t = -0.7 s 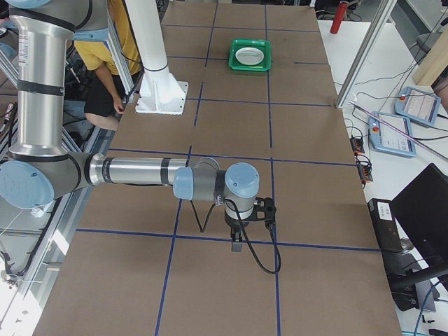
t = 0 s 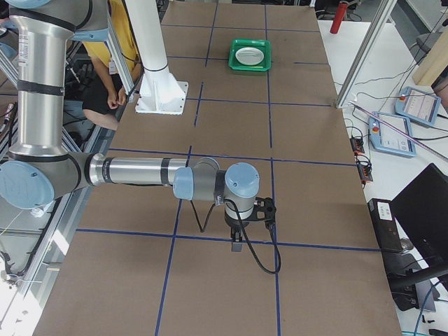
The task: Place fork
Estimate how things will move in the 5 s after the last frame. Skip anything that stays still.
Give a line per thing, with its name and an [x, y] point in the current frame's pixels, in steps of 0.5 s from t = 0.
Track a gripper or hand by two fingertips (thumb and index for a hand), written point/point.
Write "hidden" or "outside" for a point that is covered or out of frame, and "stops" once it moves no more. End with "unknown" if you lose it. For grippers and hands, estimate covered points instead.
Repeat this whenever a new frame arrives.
right gripper: outside outside outside outside [255, 46]/[255, 44] [253, 52]/[253, 50] [251, 55]/[251, 53] [250, 56]/[250, 54] [249, 56]/[249, 54] [252, 52]/[252, 50] [252, 49]/[252, 47]
hand on the left: [117, 105]/[114, 108] [119, 104]/[117, 108] [121, 105]/[119, 108] [121, 107]/[119, 111] [121, 109]/[119, 113] [120, 111]/[118, 116] [118, 112]/[116, 117] [112, 111]/[111, 115] [107, 109]/[106, 113] [108, 95]/[108, 100] [112, 91]/[113, 96]

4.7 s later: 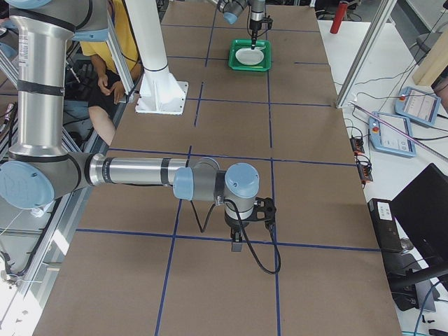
right gripper: [253, 50]/[253, 48] [252, 48]/[252, 47] [251, 47]/[251, 45] [251, 46]/[251, 44] [252, 44]/[252, 42] [259, 34]/[259, 32] outside outside outside outside outside
hand on the left: [109, 89]/[109, 94] [115, 93]/[115, 98] [122, 96]/[121, 101] [125, 95]/[124, 100] [123, 87]/[121, 90] [125, 90]/[123, 94] stops

